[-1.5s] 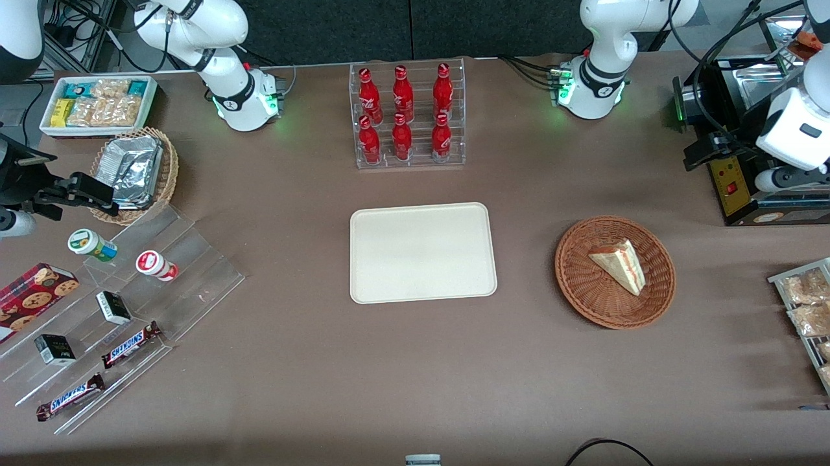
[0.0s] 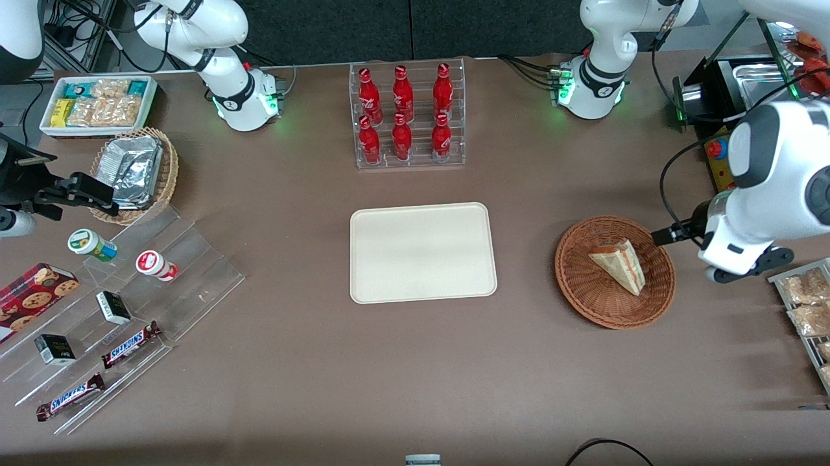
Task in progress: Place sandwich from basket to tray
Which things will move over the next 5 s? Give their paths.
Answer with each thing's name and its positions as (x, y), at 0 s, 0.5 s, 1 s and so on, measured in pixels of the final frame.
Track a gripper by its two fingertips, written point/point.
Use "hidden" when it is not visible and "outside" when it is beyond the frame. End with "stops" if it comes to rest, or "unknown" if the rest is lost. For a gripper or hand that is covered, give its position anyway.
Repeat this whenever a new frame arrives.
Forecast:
triangular sandwich: (620, 265) (620, 265) (620, 265) (620, 265) (620, 265) (619, 265) (610, 260) (556, 261) (502, 262) (458, 264) (433, 260)
gripper: (659, 236)/(702, 221) (645, 263)/(677, 240) (631, 271)/(657, 245) (622, 274)/(643, 248) (616, 267)/(636, 242) (614, 253)/(622, 242) (605, 244)/(610, 239) (560, 234)/(565, 231) (493, 237)/(499, 235) (454, 243)/(459, 242) (433, 240)/(439, 239)

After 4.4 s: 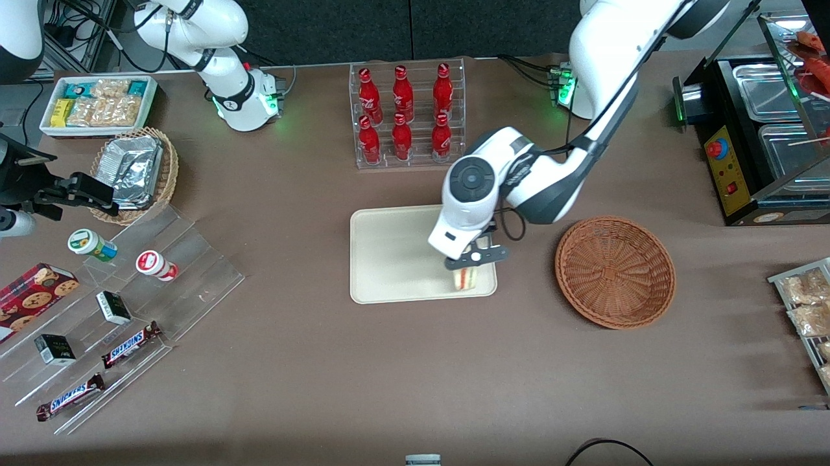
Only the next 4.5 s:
triangular sandwich: (463, 265) (438, 261) (433, 258) stops
gripper: (461, 242)/(467, 241) (434, 240)/(440, 240) (434, 242)/(439, 241) (432, 240)/(437, 239) (432, 239)/(438, 238) (428, 239)/(441, 236) (417, 240)/(450, 233) (419, 243)/(454, 234) (476, 267)/(513, 251) (534, 264)/(574, 249)

